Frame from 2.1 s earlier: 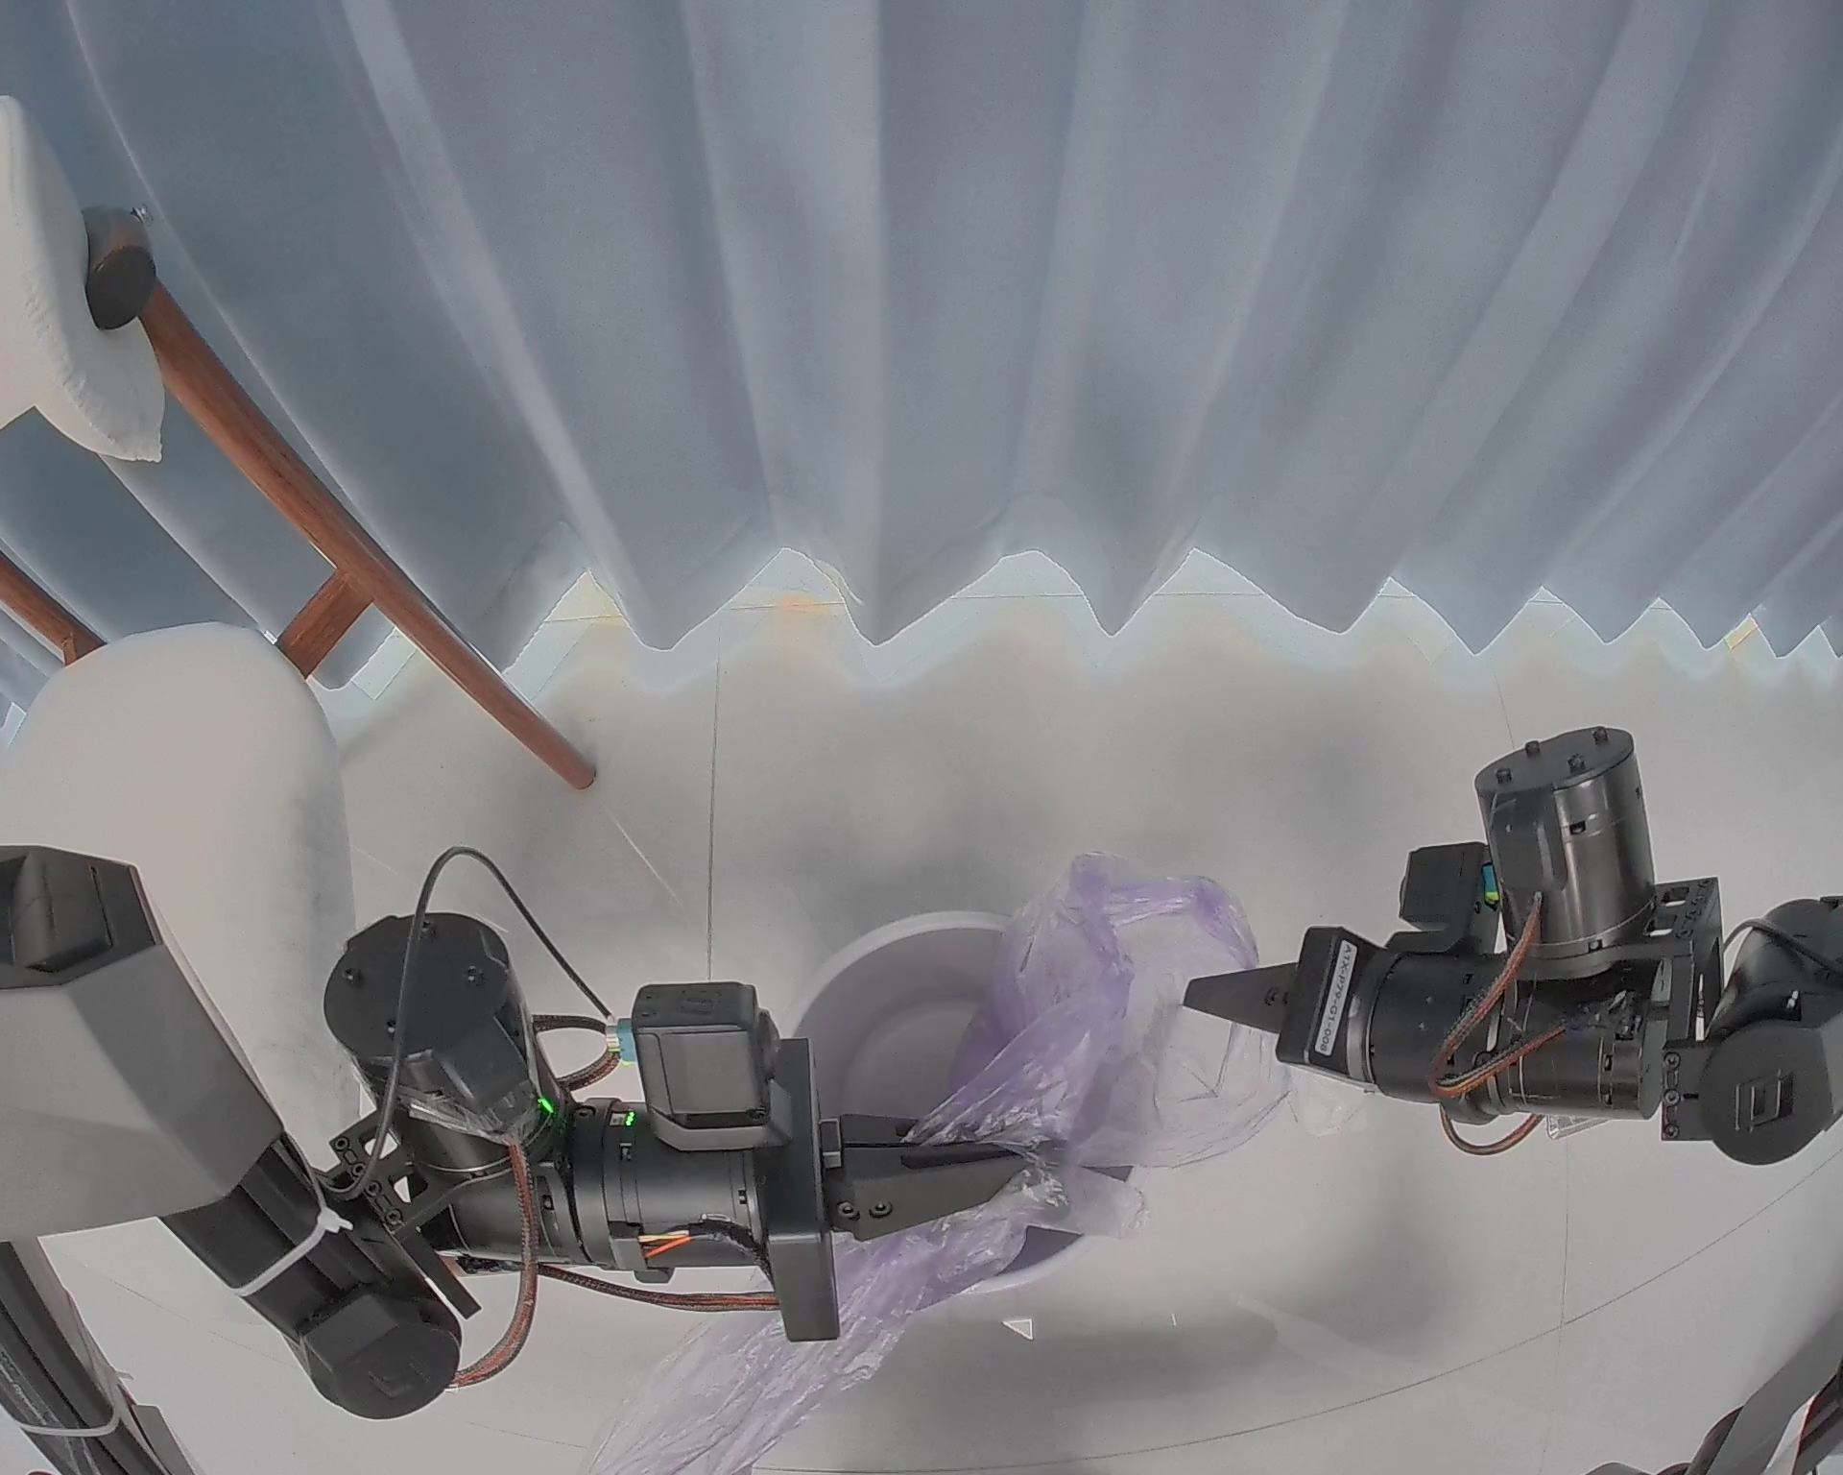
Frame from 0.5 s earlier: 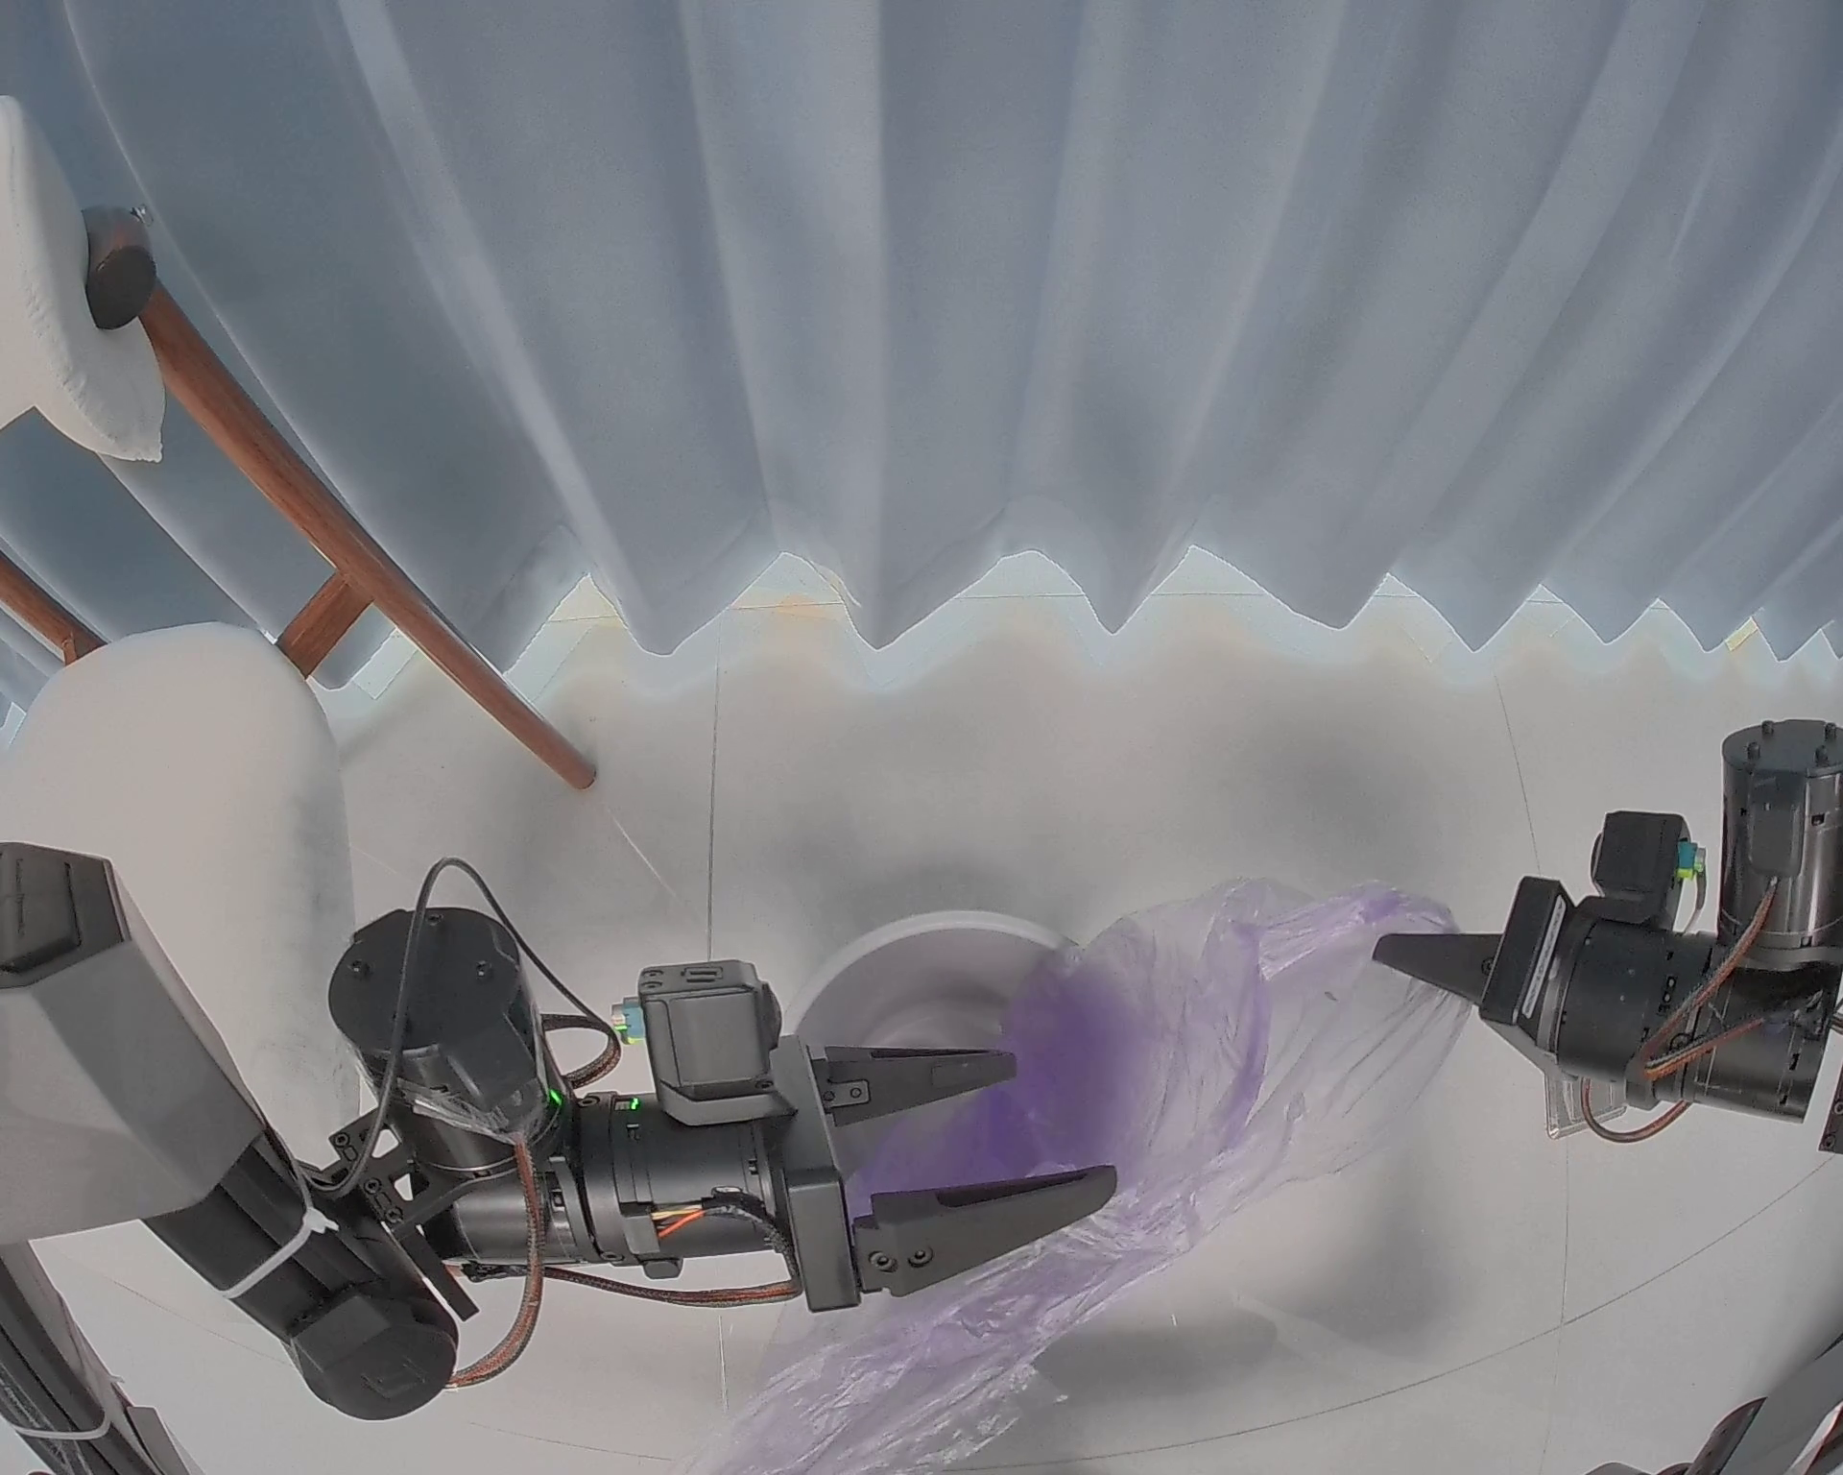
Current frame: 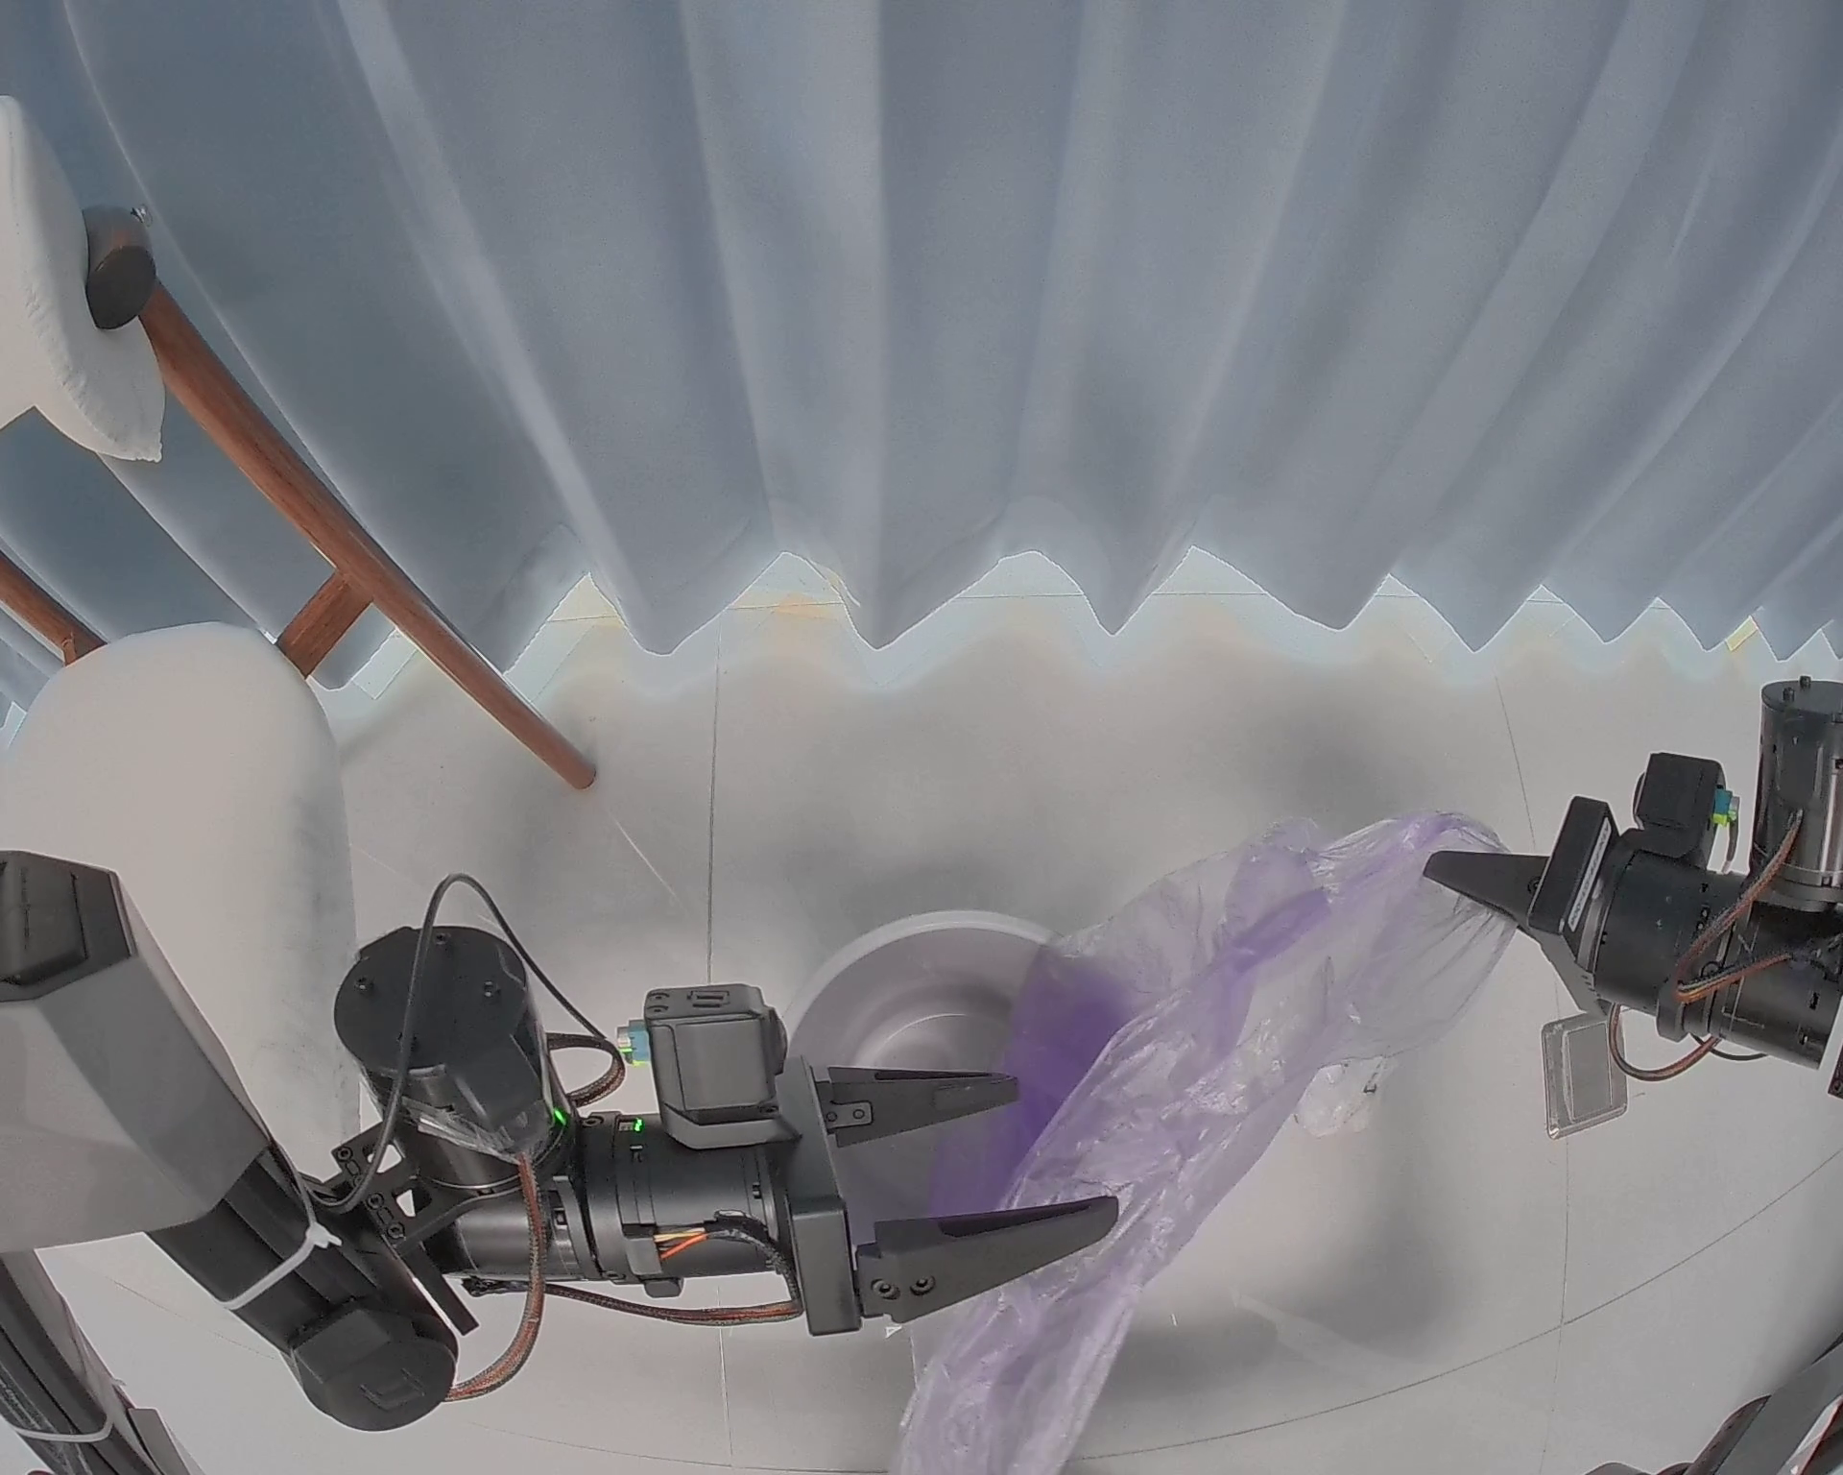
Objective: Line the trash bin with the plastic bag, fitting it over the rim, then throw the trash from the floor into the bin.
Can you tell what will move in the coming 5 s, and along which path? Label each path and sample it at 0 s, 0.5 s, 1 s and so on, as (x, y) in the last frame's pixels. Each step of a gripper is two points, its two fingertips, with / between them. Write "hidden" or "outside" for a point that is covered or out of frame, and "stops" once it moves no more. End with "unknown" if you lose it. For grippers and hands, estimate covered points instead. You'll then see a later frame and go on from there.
translucent purple plastic bag: (1161, 1118) (1167, 1138) (1168, 1138) (1165, 1138) (1162, 1138) (1128, 1154) (998, 1124) (893, 1124) (910, 1112) (968, 1077) (969, 1082)
robot's left gripper: (1013, 1086)/(1105, 1212) (1031, 1125)/(1121, 1242) (1100, 1243)/(1180, 1394) (1155, 1284)/(1188, 1336) (1163, 1251)/(1168, 1257) (970, 1252)/(976, 1256) (721, 1078)/(728, 1082) (645, 1045)/(652, 1048) (729, 1055)/(736, 1058) (755, 1041)/(762, 1043) (773, 1067)/(779, 1069)
robot's right gripper: (1437, 874)/(1442, 880) (1441, 876)/(1445, 881) (1435, 882)/(1439, 887) (1425, 892)/(1429, 896) (1415, 902)/(1420, 907) (1411, 902)/(1416, 906) (1319, 919)/(1322, 924) (1195, 969)/(1200, 974) (1226, 915)/(1230, 919) (1228, 795)/(1232, 801) (1192, 865)/(1250, 961)

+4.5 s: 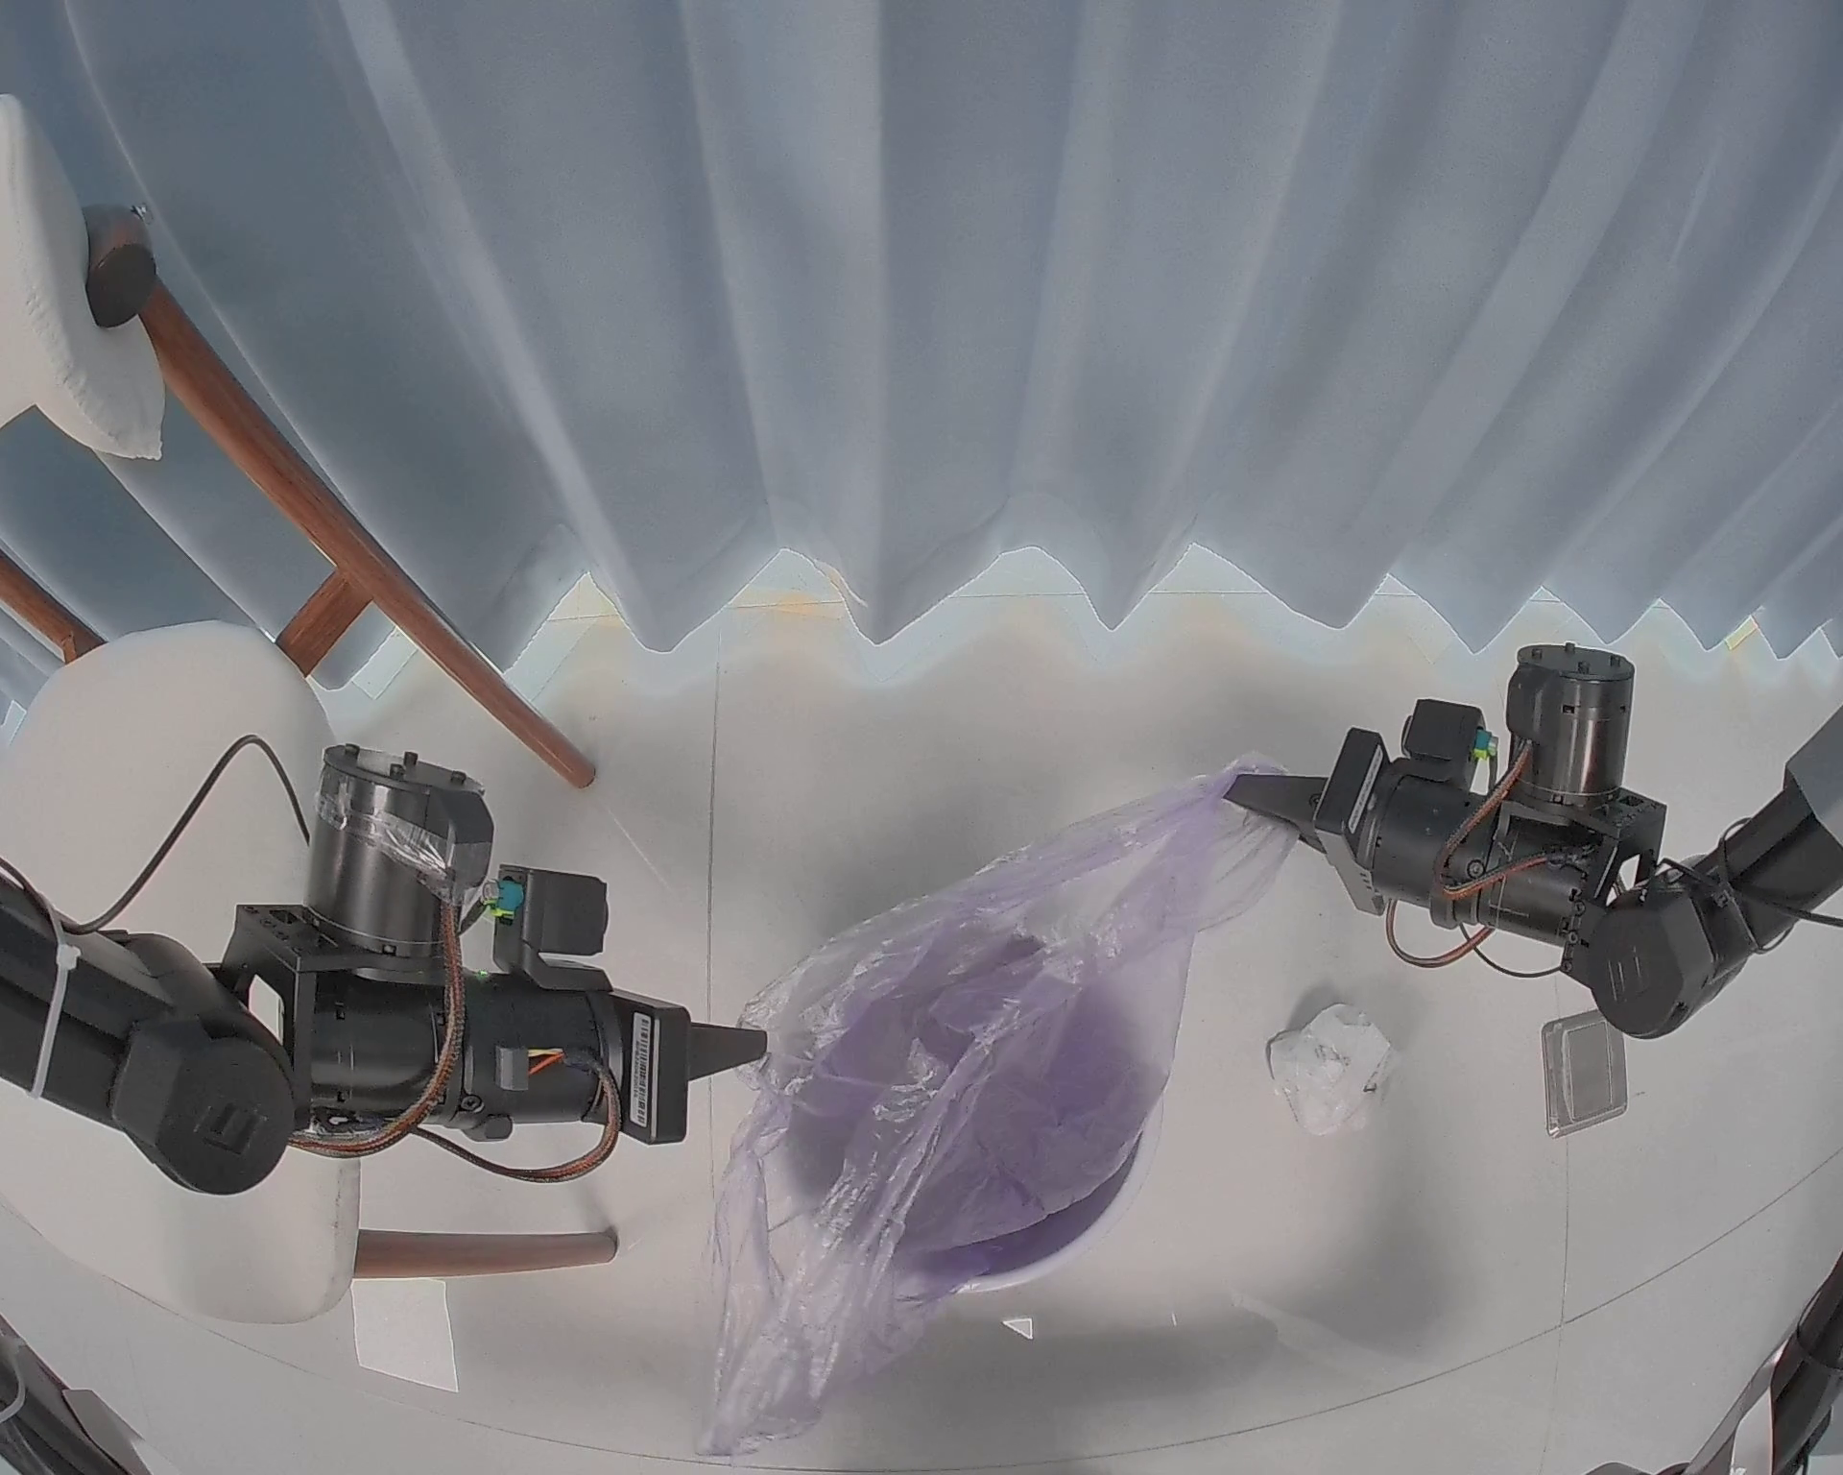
translucent purple plastic bag: (968, 1077) (969, 1082) (971, 1087) (973, 1092) (973, 1064) (973, 1036) (971, 1020) (960, 1051) (961, 1080) (965, 1050) (974, 1024)
robot's left gripper: (755, 1041)/(762, 1043) (773, 1067)/(779, 1069) (790, 1092)/(797, 1094) (785, 1084)/(791, 1086) (686, 1090)/(693, 1092) (661, 1092)/(668, 1094) (677, 986)/(683, 987) (674, 1069)/(681, 1070) (675, 1149)/(682, 1150) (673, 1059)/(679, 1060) (676, 990)/(682, 991)
robot's right gripper: (1228, 795)/(1232, 801) (1192, 865)/(1250, 961) (1059, 906)/(1147, 994) (1091, 1016)/(1096, 1021) (1240, 1018)/(1245, 1024) (1240, 905)/(1245, 911) (1193, 855)/(1197, 860) (1192, 927)/(1196, 932) (1217, 1024)/(1221, 1028) (1233, 939)/(1237, 944) (1240, 862)/(1244, 867)

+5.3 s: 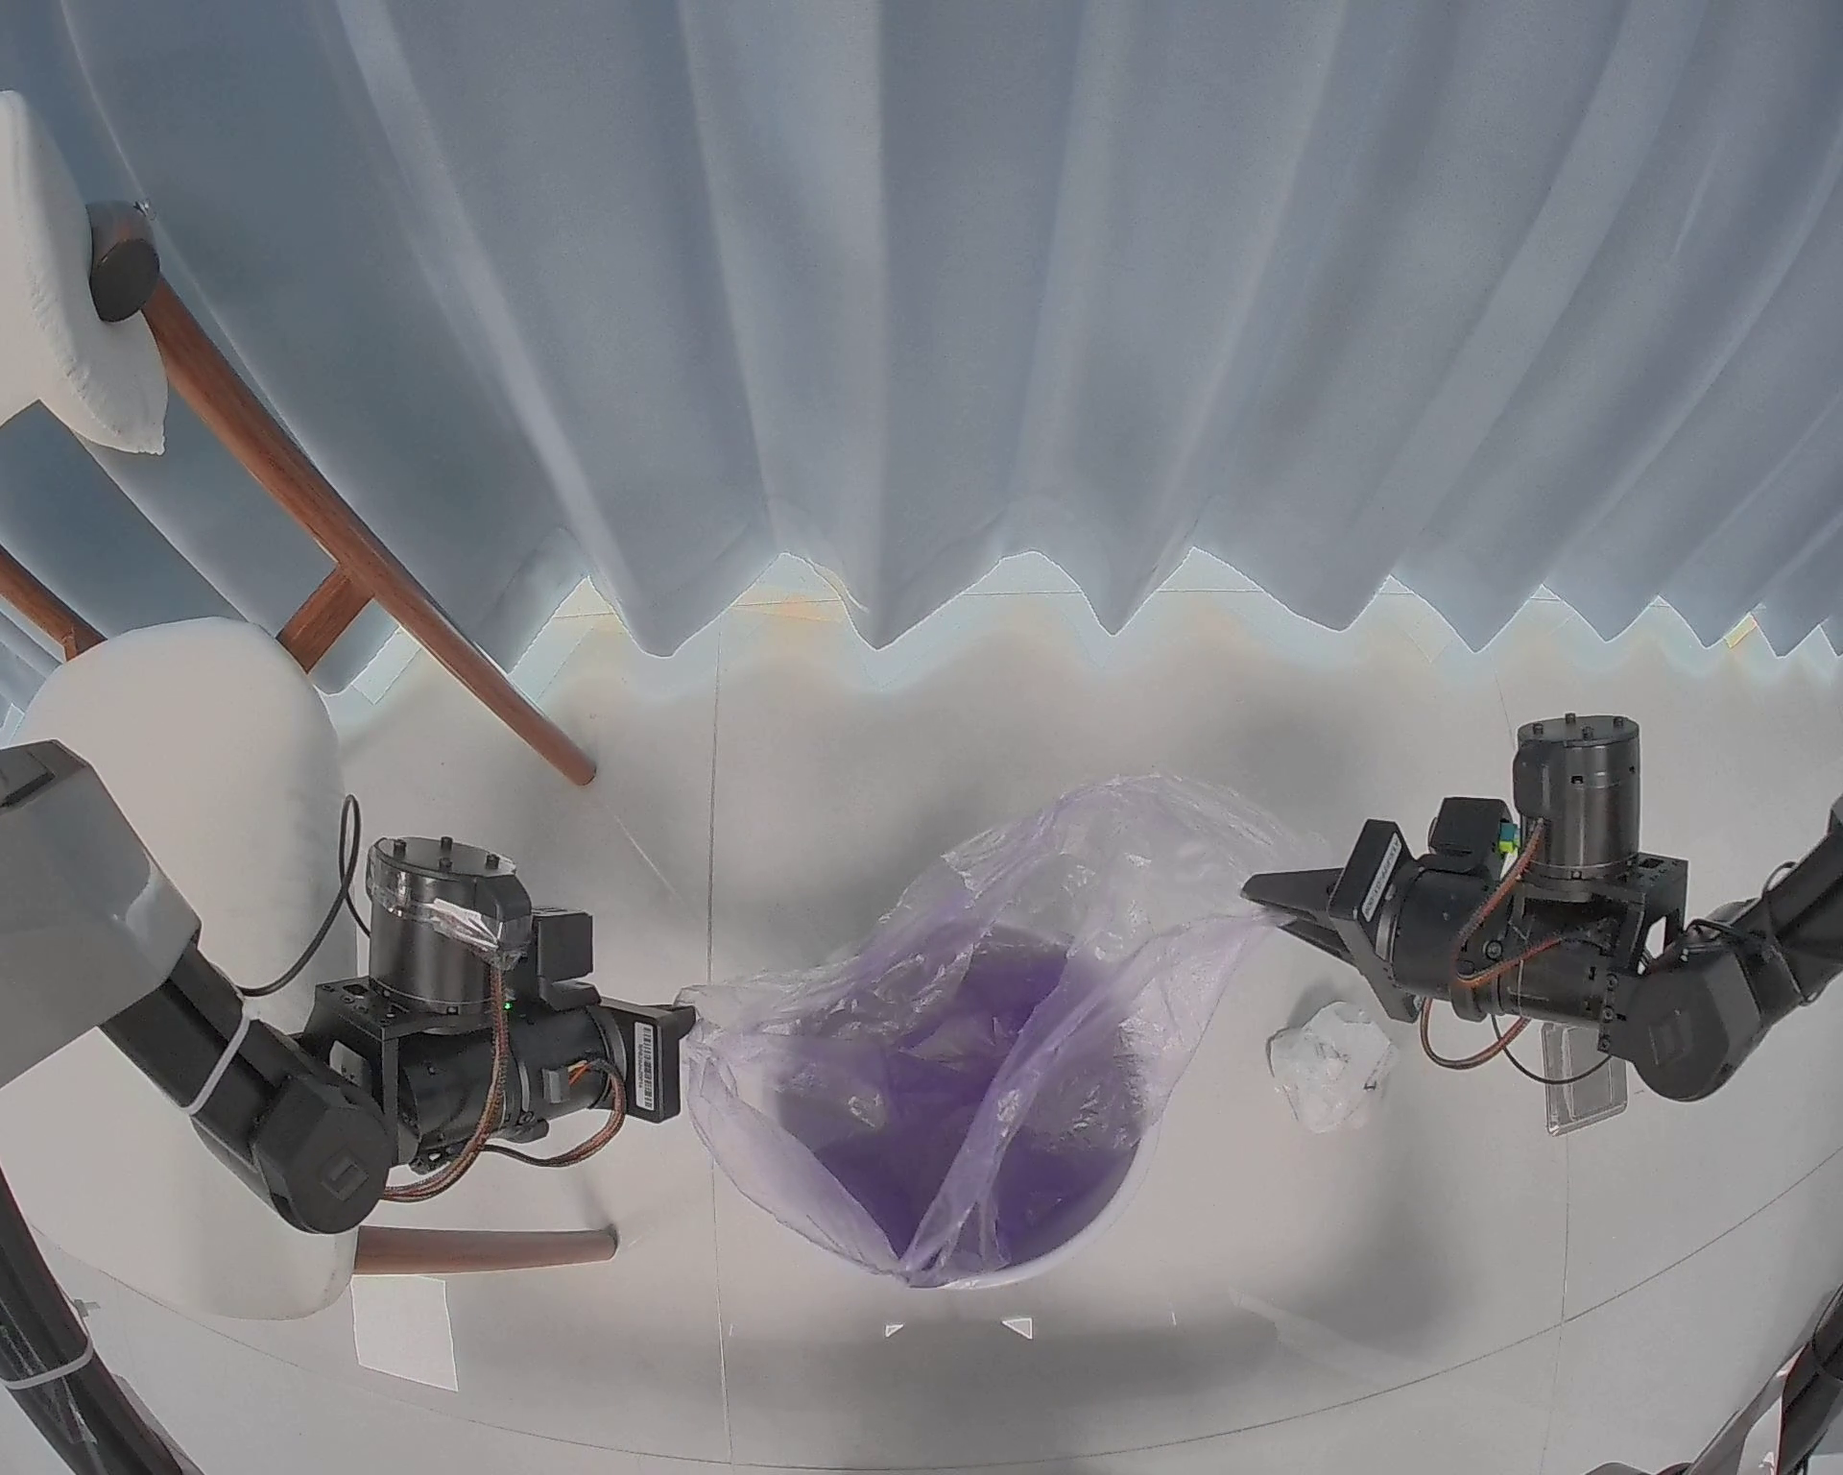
translucent purple plastic bag: (979, 1034) (986, 1040) (992, 1045) (994, 1047) (988, 1037) (973, 1008) (959, 1013) (956, 1037) (958, 1062) (965, 1069) (979, 1054)
robot's left gripper: (685, 1014)/(691, 1015) (683, 1010)/(690, 1012) (683, 1008)/(690, 1010) (686, 1016)/(693, 1019) (685, 997)/(692, 999) (666, 952)/(673, 953) (652, 983)/(658, 984) (658, 1071)/(664, 1072) (693, 1124)/(699, 1126) (722, 1163)/(728, 1165) (652, 1114)/(790, 1159)
robot's right gripper: (1255, 896)/(1272, 919) (1270, 845)/(1356, 886) (1271, 799)/(1372, 795) (1199, 811)/(1292, 796) (1198, 837)/(1235, 831) (1188, 773)/(1193, 774) (1153, 792)/(1157, 793) (1163, 858)/(1168, 859) (1188, 870)/(1193, 871) (1207, 886)/(1214, 887) (1192, 836)/(1267, 878)

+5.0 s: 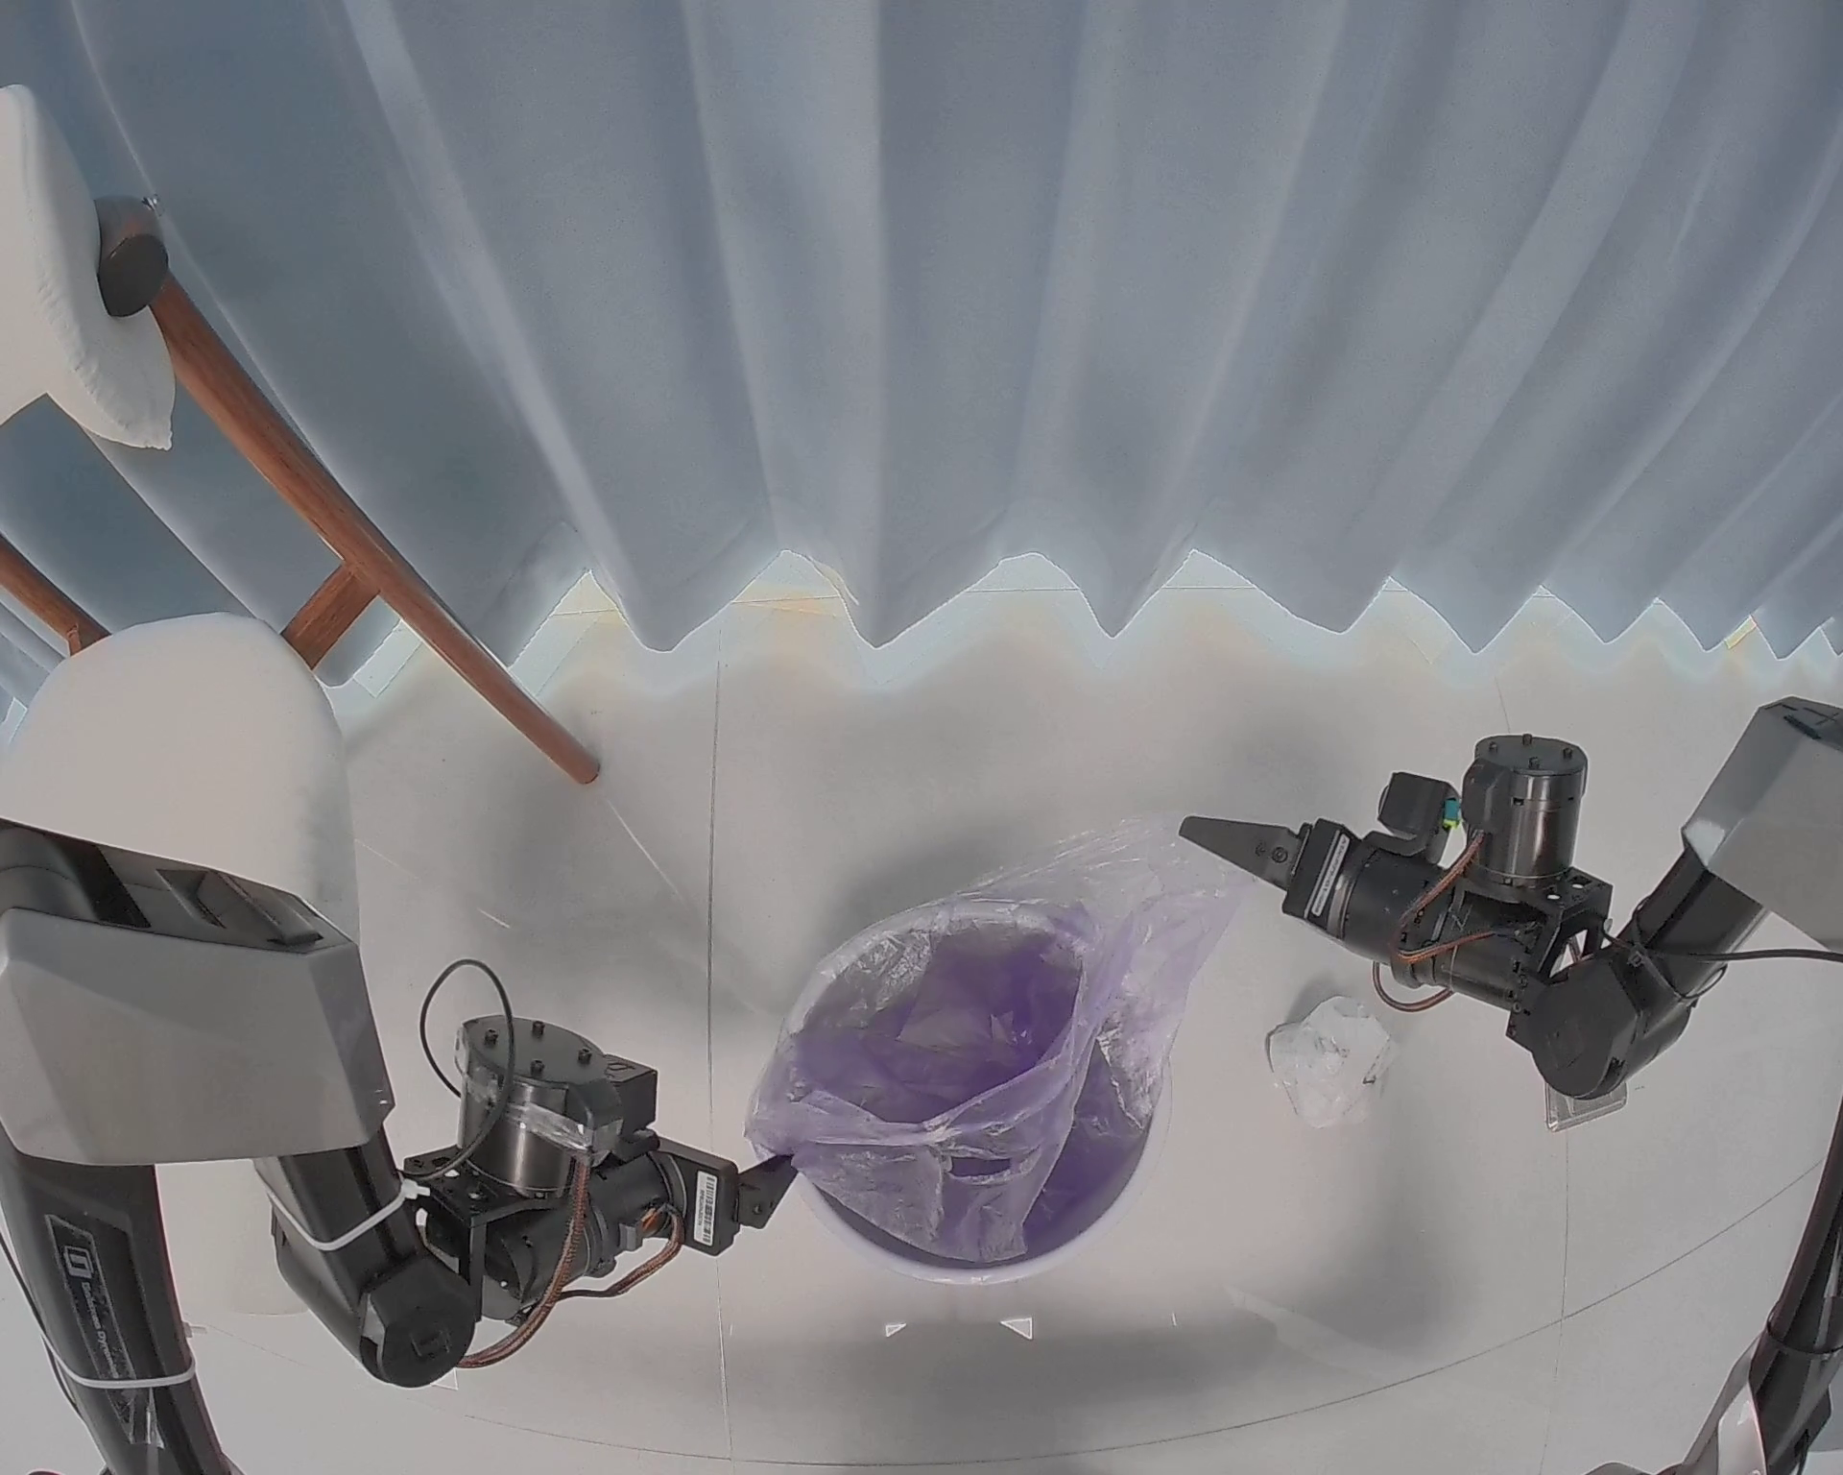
translucent purple plastic bag: (979, 1054) (962, 1052) (962, 1050) (962, 1049) (962, 1049) (957, 998) (950, 948) (945, 910) (945, 913) stops
robot's left gripper: (652, 1114)/(790, 1159) (609, 1160)/(758, 1214) (662, 1054)/(841, 1136) (619, 276)/(717, 71) (589, 169)/outside (554, 235)/(498, 10) (562, 262)/(556, 68) (629, 279)/(715, 159) (781, 506)/(955, 526) (721, 745)/(818, 905) (794, 812)/(878, 944)
robot's right gripper: (1192, 836)/(1267, 878) (1241, 806)/(1310, 859) (1338, 751)/(1394, 813) (1429, 661)/(1467, 737) (1465, 639)/(1486, 719) (1460, 663)/(1473, 740) (1461, 664)/(1474, 739) (1474, 648)/(1487, 726) (1507, 606)/(1514, 692) (1551, 558)/(1548, 653) (1568, 547)/(1560, 643)

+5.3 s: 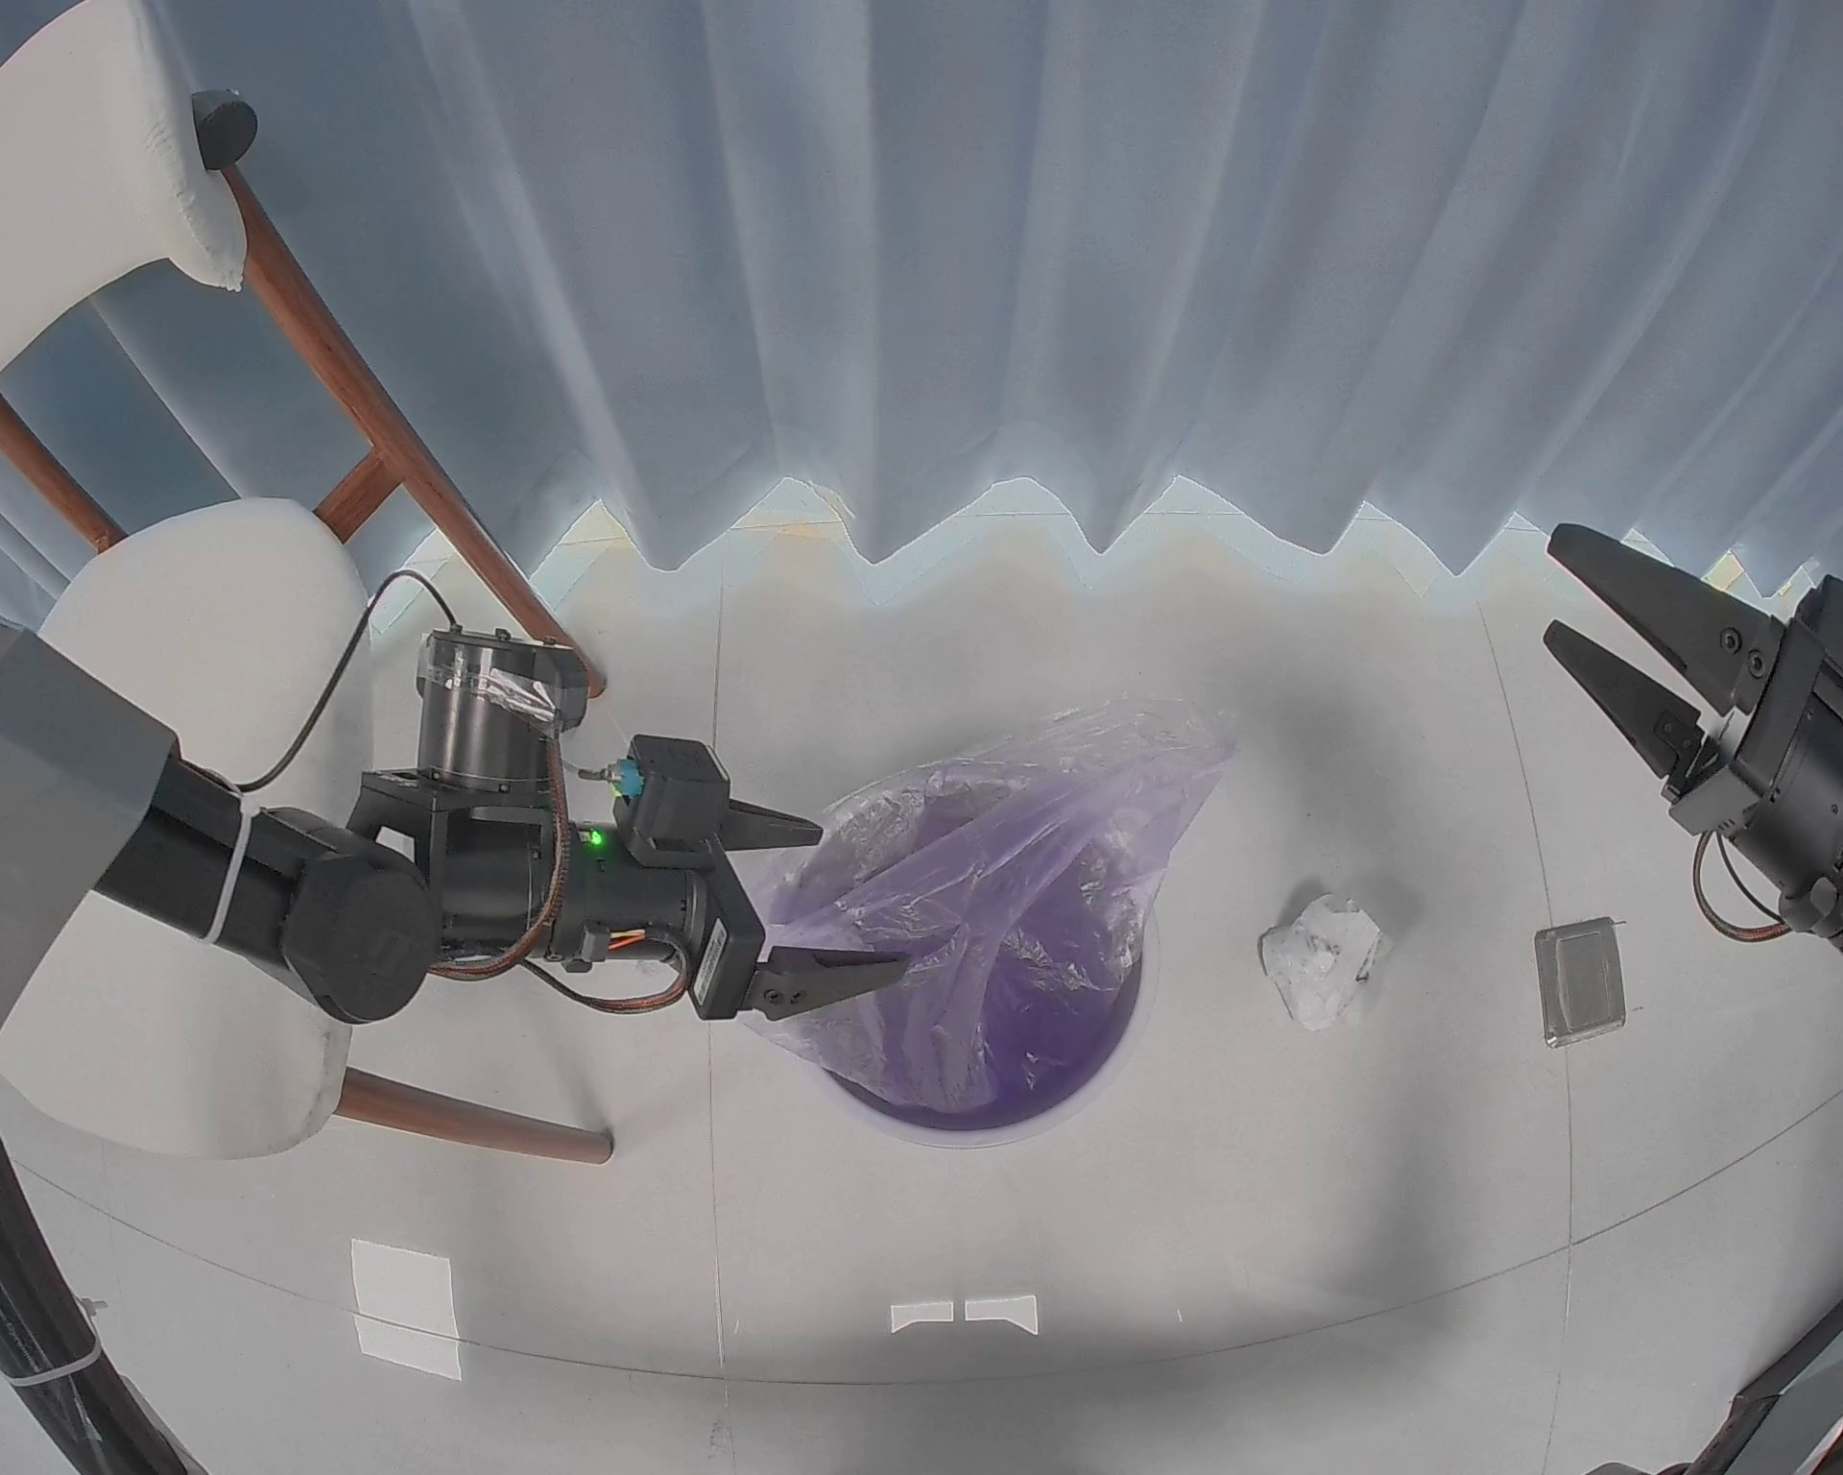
translucent purple plastic bag: (968, 919) (962, 925) (928, 980) (924, 998) (927, 1001) (930, 1003) (928, 1004) (931, 1010) (946, 1011) stops
robot's left gripper: (819, 834)/(901, 960) (848, 1065)/(851, 1072) (849, 1292)/(852, 1300) (860, 1319)/(863, 1326) (874, 1320)/(877, 1327) (886, 1324)/(889, 1332) (878, 1326)/(881, 1333) (843, 1339)/(845, 1346) (866, 1350)/(868, 1357) (900, 1343)/(903, 1351) (912, 1358)/(914, 1365)
robot's right gripper: (1564, 553)/(1557, 649) (1558, 561)/(1552, 655) (1499, 675)/(1516, 760) (1309, 742)/(1397, 826) (1054, 864)/(1190, 904) (980, 911)/(1118, 940) (1039, 955)/(1047, 957) (1149, 977)/(1157, 979) (1250, 964)/(1256, 967) (1217, 919)/(1288, 944) (1088, 875)/(1211, 895)

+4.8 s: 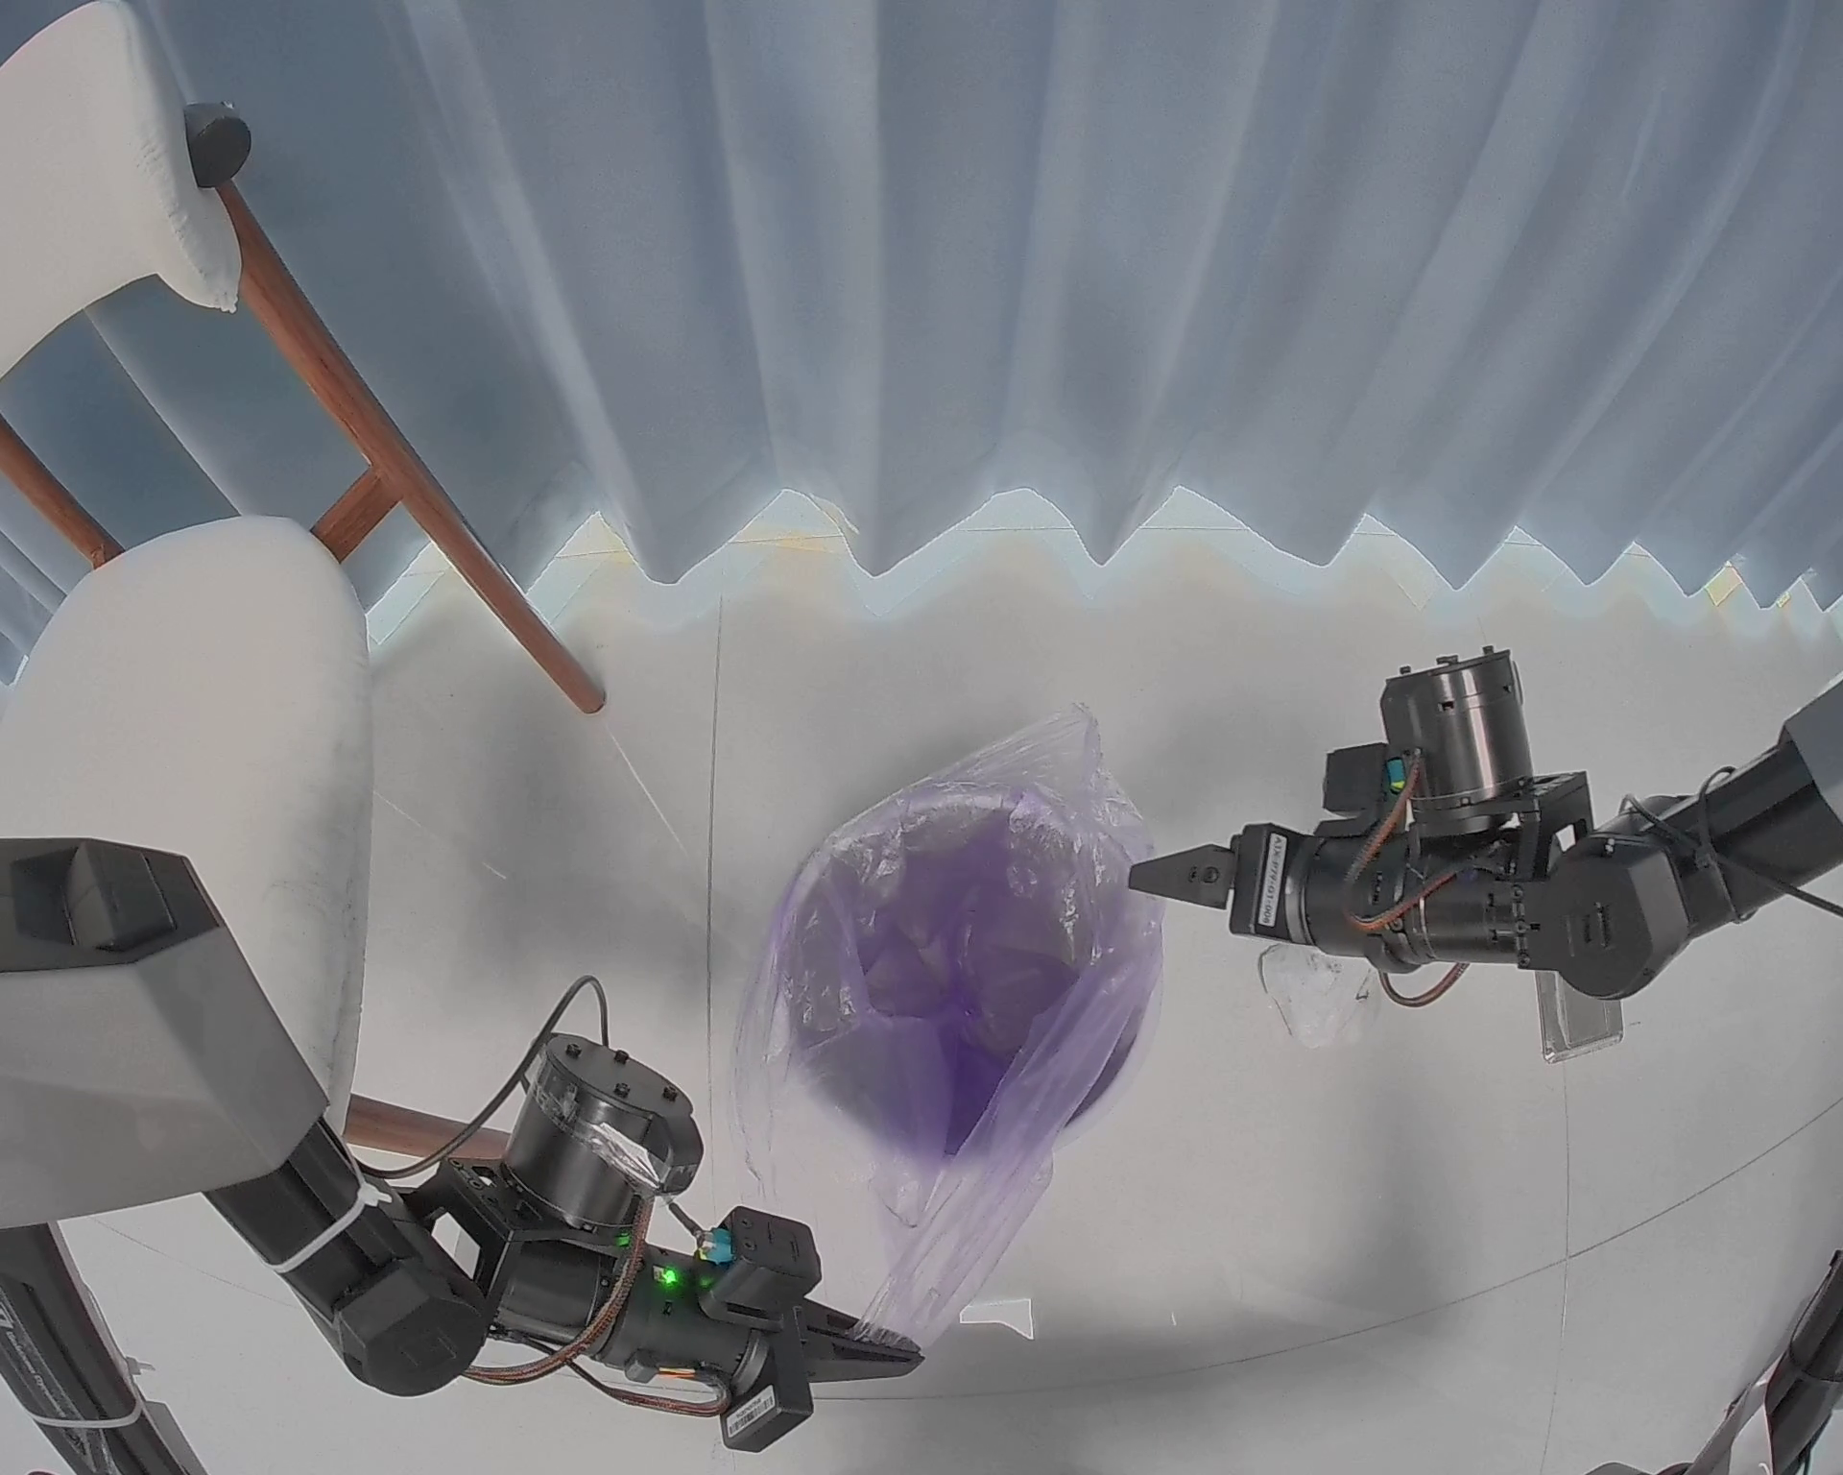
translucent purple plastic bag: (956, 1008) (956, 1013) (968, 1012) (984, 1023) (976, 1033) (973, 1039) (962, 1047) (968, 1017) (959, 1026) (945, 1034) (939, 1029)
robot's left gripper: (912, 1352)/(914, 1360) (915, 1364)/(917, 1371) (918, 1356)/(920, 1363) (928, 1373)/(930, 1380) (899, 1395)/(900, 1402) (889, 1411)/(891, 1418) (859, 1432)/(861, 1439) (866, 1338)/(869, 1345) (834, 1352)/(838, 1358) (811, 1370)/(815, 1376) (773, 1302)/(862, 1410)
robot's right gripper: (1140, 886)/(1259, 911) (1068, 895)/(1169, 905) (1194, 902)/(1200, 903) (1251, 916)/(1258, 918) (1223, 983)/(1229, 985) (1206, 961)/(1212, 963) (1204, 890)/(1273, 960) (1292, 763)/(1351, 853) (1417, 583)/(1454, 694) (1487, 506)/(1514, 623) (1507, 489)/(1530, 608)

